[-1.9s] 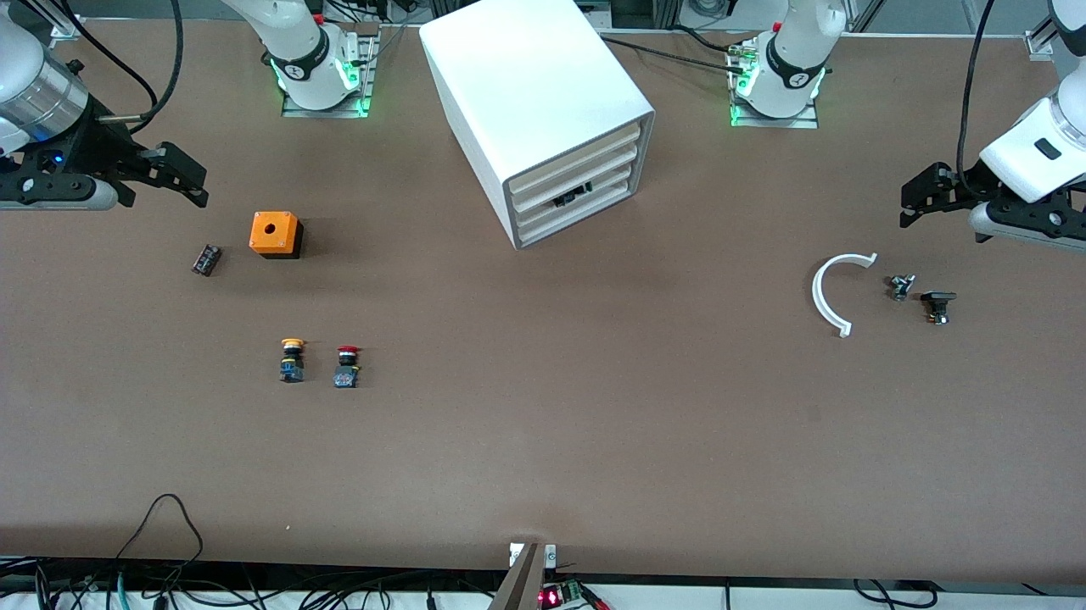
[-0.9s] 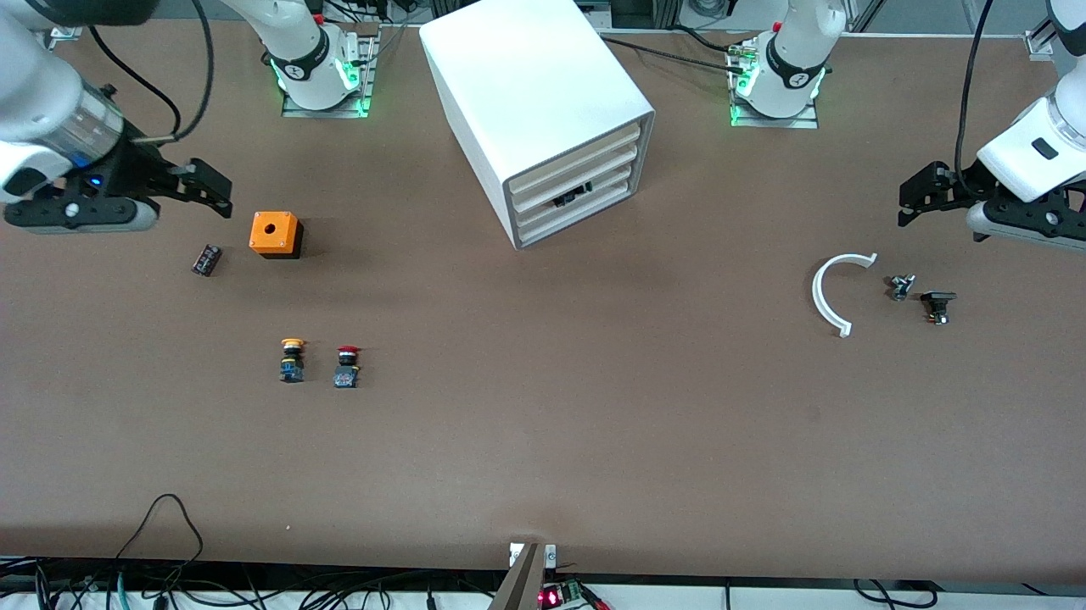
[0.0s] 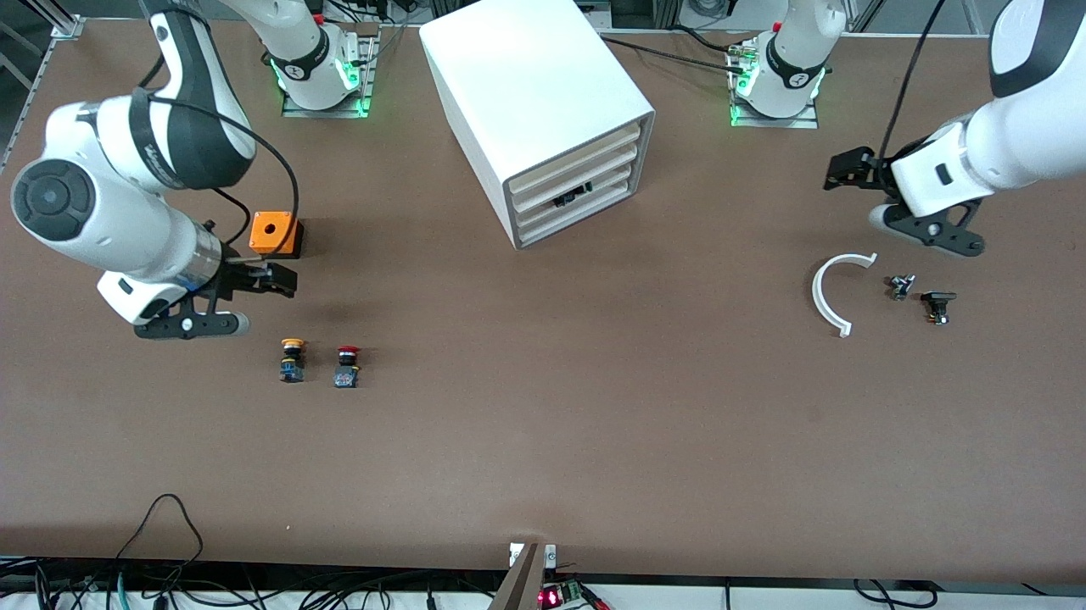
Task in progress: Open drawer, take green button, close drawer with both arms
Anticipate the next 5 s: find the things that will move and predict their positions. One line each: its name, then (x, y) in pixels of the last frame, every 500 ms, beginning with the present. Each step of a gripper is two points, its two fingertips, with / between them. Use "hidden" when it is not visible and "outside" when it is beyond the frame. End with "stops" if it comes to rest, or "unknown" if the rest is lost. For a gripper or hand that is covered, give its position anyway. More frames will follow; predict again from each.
green button: (572, 195) (572, 195) (572, 195) (572, 195) (572, 195) (573, 197) (575, 200) (577, 203) (593, 232) (606, 256) (606, 256)
white drawer: (555, 173) (555, 173) (555, 173) (555, 173) (555, 173) (556, 174) (557, 176) (558, 178) (575, 202) (589, 222) (589, 222)
robot's left gripper: (824, 183)/(878, 203) (728, 195)/(752, 225) (663, 204)/(677, 229) (642, 203)/(647, 228) (620, 189)/(621, 201) (612, 180)/(613, 193) (608, 177)/(609, 185) (612, 186)/(612, 190) (637, 230)/(638, 234) (647, 245)/(649, 254) (680, 260)/(689, 279)
robot's right gripper: (233, 296)/(289, 293) (275, 318)/(333, 315) (322, 319)/(380, 323) (376, 314)/(431, 329) (400, 311)/(453, 329) (399, 311)/(452, 329) (399, 311)/(452, 329) (399, 311)/(452, 329) (399, 311)/(452, 330) (447, 292)/(495, 316) (527, 264)/(564, 297)

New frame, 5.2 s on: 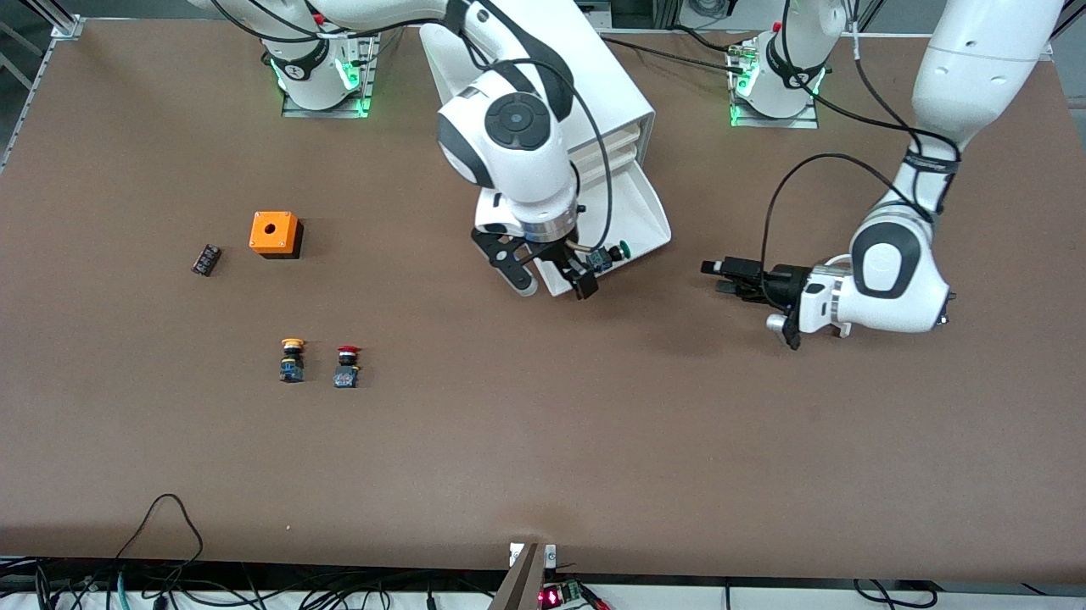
green button: (606, 256) (606, 256) (606, 256) (606, 256) (597, 262) (563, 284) (498, 321) (431, 352) (397, 366) stops
robot's left gripper: (703, 268)/(716, 286) (792, 249)/(824, 266) (847, 235)/(895, 246) (848, 234)/(898, 244) (848, 234)/(898, 244) (831, 245)/(883, 249) (751, 297)/(803, 285) (667, 325)/(713, 308) (634, 316)/(675, 299) (619, 305)/(658, 287) (604, 295)/(644, 278)
robot's right gripper: (549, 259)/(581, 294) (584, 256)/(610, 291) (591, 246)/(616, 279) (589, 243)/(613, 274) (594, 255)/(606, 269) (560, 275)/(576, 289) (483, 326)/(504, 334) (401, 364)/(423, 365) (385, 378)/(405, 375) (380, 383)/(410, 378) (324, 401)/(372, 393)

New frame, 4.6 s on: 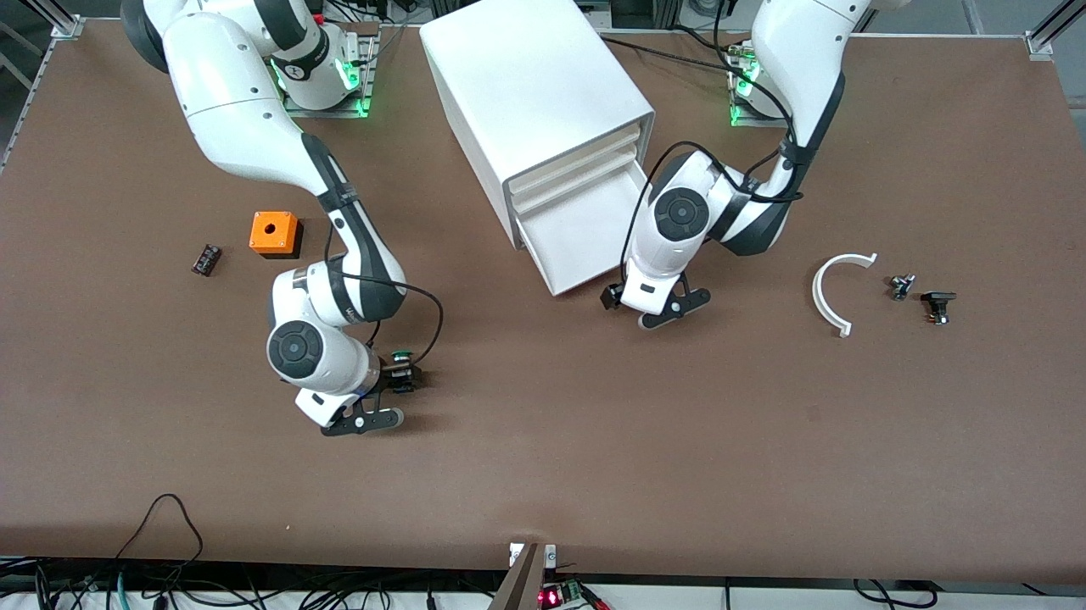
white drawer: (589, 222) (588, 220) (582, 210) (569, 191) (561, 180) (558, 177) stops
robot's left gripper: (614, 304)/(654, 286) (603, 293)/(642, 276) (589, 280)/(629, 265) (572, 251)/(612, 239) (564, 239)/(605, 227) (553, 223)/(593, 211) (553, 222)/(593, 210) (599, 253)/(644, 240) (734, 259)/(792, 258) (868, 247)/(933, 257) (915, 215)/(983, 227)
robot's right gripper: (372, 388)/(409, 382) (302, 399)/(352, 391) (234, 353)/(289, 348) (185, 267)/(243, 263) (169, 244)/(230, 241) (177, 245)/(242, 241) (156, 257)/(222, 255) (163, 264)/(227, 268) stops

